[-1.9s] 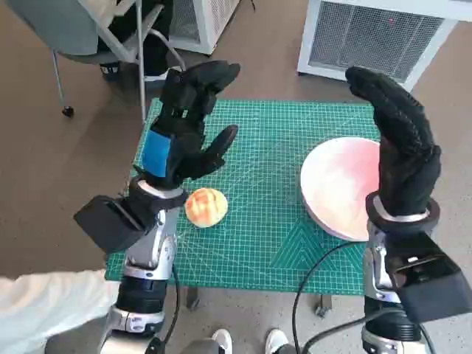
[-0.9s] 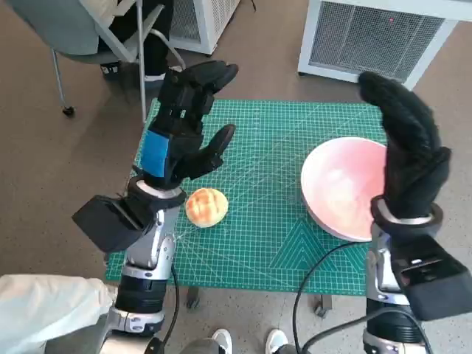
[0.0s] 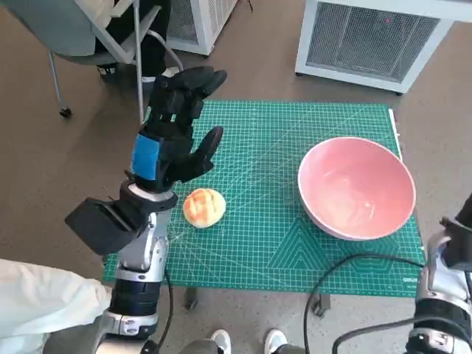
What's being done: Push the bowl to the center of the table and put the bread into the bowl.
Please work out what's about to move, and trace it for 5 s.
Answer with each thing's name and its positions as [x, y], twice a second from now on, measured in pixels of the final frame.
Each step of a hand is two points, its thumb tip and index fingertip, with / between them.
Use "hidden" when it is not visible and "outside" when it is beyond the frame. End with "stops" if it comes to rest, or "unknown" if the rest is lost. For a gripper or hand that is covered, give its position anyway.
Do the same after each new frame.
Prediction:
pink bowl: [358, 189] [358, 189] [346, 183] [333, 178] [321, 173] [296, 171] [280, 169] stops
left robot hand: [220, 129]/[224, 74] [217, 131]/[222, 77] [205, 135]/[209, 81] [192, 139]/[195, 85] [180, 143]/[182, 89] [167, 147]/[166, 92] [155, 157]/[150, 104] [132, 186]/[144, 137] [113, 205]/[149, 165] [106, 220]/[156, 190] [121, 230]/[173, 204]
right robot hand: outside [471, 173]/[465, 153] [452, 163]/[437, 147] [431, 153]/[409, 142] [411, 142]/[381, 136] [387, 126]/[357, 122] [374, 108]/[344, 104] [394, 84]/[356, 69] [398, 98]/[342, 68] [397, 117]/[333, 77] [399, 126]/[331, 85]

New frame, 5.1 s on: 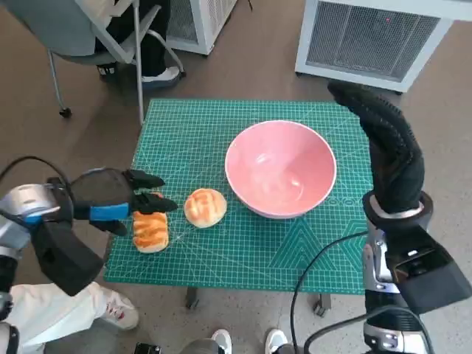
oblong striped bread: [150, 222] [150, 222] [148, 222] [146, 222] [139, 201] [157, 145] [237, 119] [270, 135] [286, 149] [276, 162] [277, 168]
left robot hand: [125, 232]/[176, 206] [134, 241]/[184, 217] [134, 239]/[177, 219] [133, 236]/[169, 222] [128, 213]/[162, 198] [145, 159]/[182, 139] [223, 133]/[264, 116] [255, 147]/[294, 131] [270, 158]/[309, 144] [265, 162]/[314, 140] [249, 154]/[300, 111]
right robot hand: [400, 127]/[331, 86] [400, 131]/[333, 91] [402, 131]/[335, 90] [403, 131]/[337, 89] [405, 129]/[339, 88] [409, 131]/[342, 89] [411, 133]/[345, 91] [424, 141]/[358, 97] [435, 145]/[369, 100] [440, 146]/[374, 100] [440, 146]/[373, 100]

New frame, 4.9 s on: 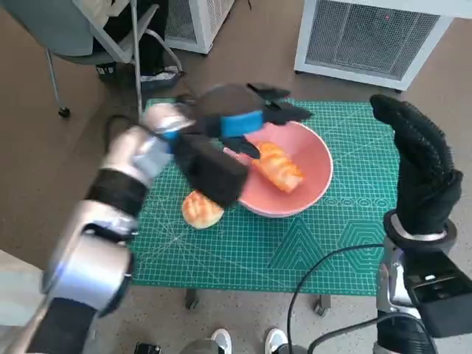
round bread bun: [206, 207] [206, 207] [206, 207] [206, 207] [206, 207] [206, 207] [208, 205] [207, 199] [222, 170] [237, 140] [257, 141]
left robot hand: [258, 156]/[310, 114] [214, 147]/[260, 99] [182, 179]/[223, 140] [179, 198]/[218, 161] [189, 216]/[226, 183] [189, 219]/[223, 189] [191, 216]/[226, 189] [190, 209]/[222, 185] [204, 182]/[238, 154] [217, 155]/[255, 122] [236, 152]/[276, 126]
right robot hand: [440, 146]/[373, 100] [440, 146]/[373, 100] [435, 146]/[368, 100] [437, 146]/[368, 100] [437, 145]/[367, 100] [439, 146]/[370, 100] [439, 146]/[369, 101] [436, 146]/[367, 101] [431, 144]/[364, 100] [425, 142]/[361, 100] [424, 141]/[360, 98]

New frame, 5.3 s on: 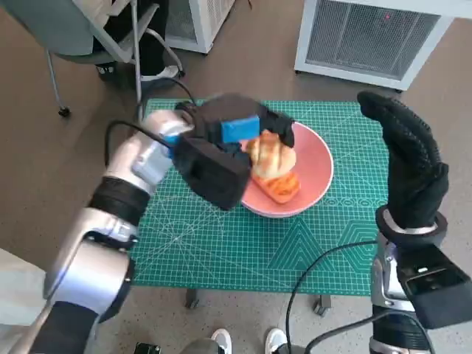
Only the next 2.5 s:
round bread bun: [271, 154] [274, 160] [291, 156] stops
left robot hand: [249, 160]/[291, 143] [252, 169]/[293, 141] [259, 163]/[305, 119] [254, 150]/[284, 96] [248, 137]/[263, 73] [244, 127]/[246, 55]
right robot hand: [425, 140]/[361, 97] [429, 142]/[364, 98] [434, 142]/[369, 97] [435, 127]/[368, 79] [435, 112]/[367, 61] [435, 100]/[367, 47]

